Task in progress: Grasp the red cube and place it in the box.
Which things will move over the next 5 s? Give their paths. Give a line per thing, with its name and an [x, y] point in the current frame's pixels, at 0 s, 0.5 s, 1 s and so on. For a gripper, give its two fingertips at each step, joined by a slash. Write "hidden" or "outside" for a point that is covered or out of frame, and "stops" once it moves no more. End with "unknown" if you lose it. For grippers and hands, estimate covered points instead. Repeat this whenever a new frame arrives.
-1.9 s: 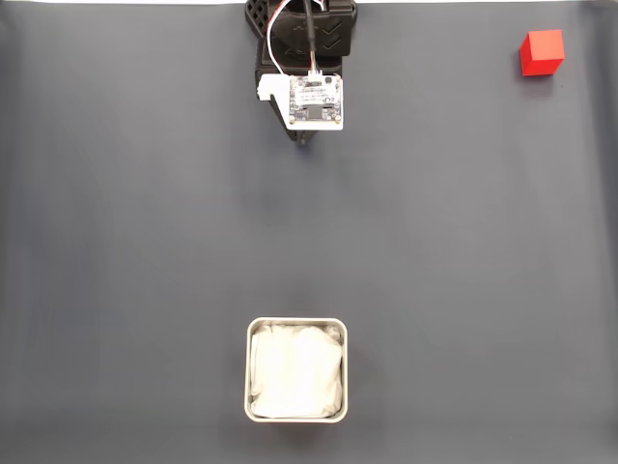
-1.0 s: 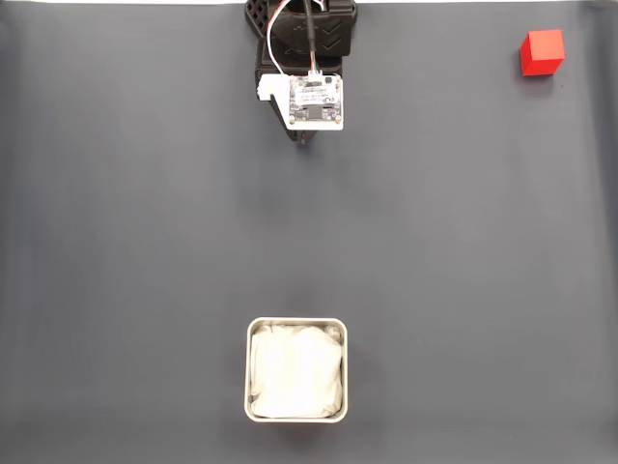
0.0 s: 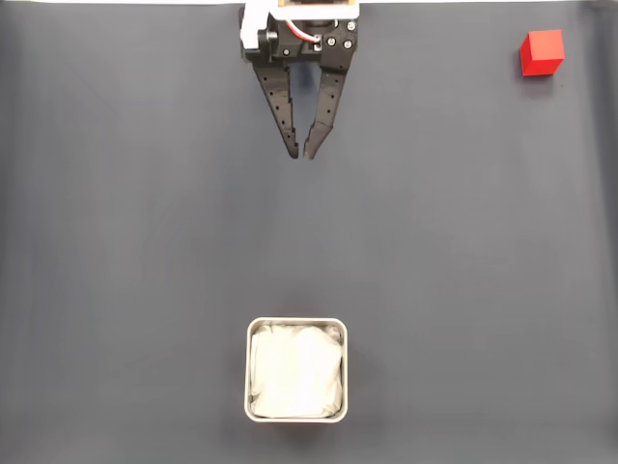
black robot gripper: [295, 158]/[308, 159] [295, 195]/[308, 198] [321, 207]/[334, 208] [397, 187]/[410, 184] [465, 154]/[477, 148] [515, 105]/[523, 96] [541, 62]/[548, 51] [551, 39]/[559, 27] [547, 24]/[552, 5] [551, 27]/[553, 0] [560, 40]/[560, 0]

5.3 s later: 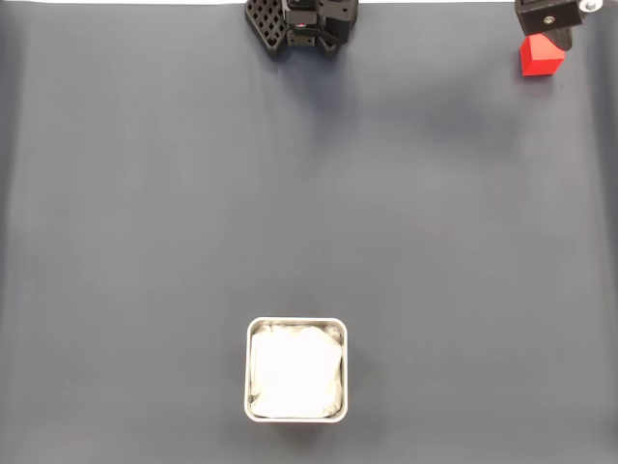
red cube: [542, 52] [542, 52] [542, 52] [542, 52] [542, 52] [542, 52] [542, 52] [541, 53] [540, 56] [547, 55] [563, 79]
black robot gripper: [567, 49]/[565, 0] [561, 63]/[559, 11] [555, 70]/[554, 19] [551, 75]/[548, 24] [548, 75]/[545, 25] [546, 75]/[544, 26] [547, 76]/[545, 27] [546, 76]/[544, 36] [543, 76]/[543, 43] [550, 76]/[551, 42] [564, 102]/[571, 65]

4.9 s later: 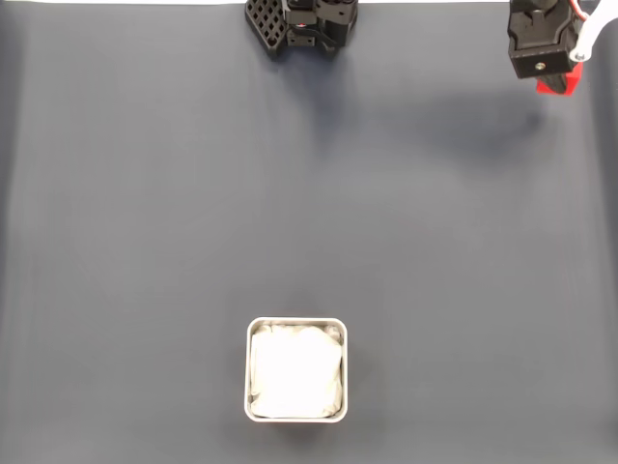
red cube: [560, 71] [571, 106] [574, 155] [564, 206] [513, 269] [439, 317] [378, 351] [340, 372] [322, 374] [304, 377] [299, 377]
black robot gripper: [562, 93]/[566, 56] [569, 129]/[583, 92] [566, 179]/[593, 141] [550, 230]/[591, 192] [490, 290]/[542, 260] [413, 334]/[472, 320] [350, 362]/[411, 362] [313, 384]/[372, 389] [296, 386]/[352, 392] [279, 388]/[333, 395] [274, 387]/[327, 394]

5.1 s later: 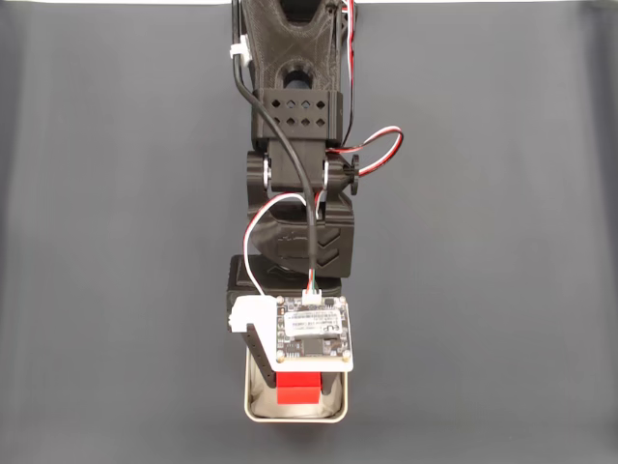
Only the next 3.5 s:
red cube: [298, 377] [291, 366] stops
black robot gripper: [273, 387]/[326, 393] [273, 388]/[386, 377] [272, 386]/[389, 375] [272, 382]/[372, 372] [270, 363]/[301, 365] [277, 283]/[301, 286] [285, 204]/[300, 206] [291, 140]/[299, 143]

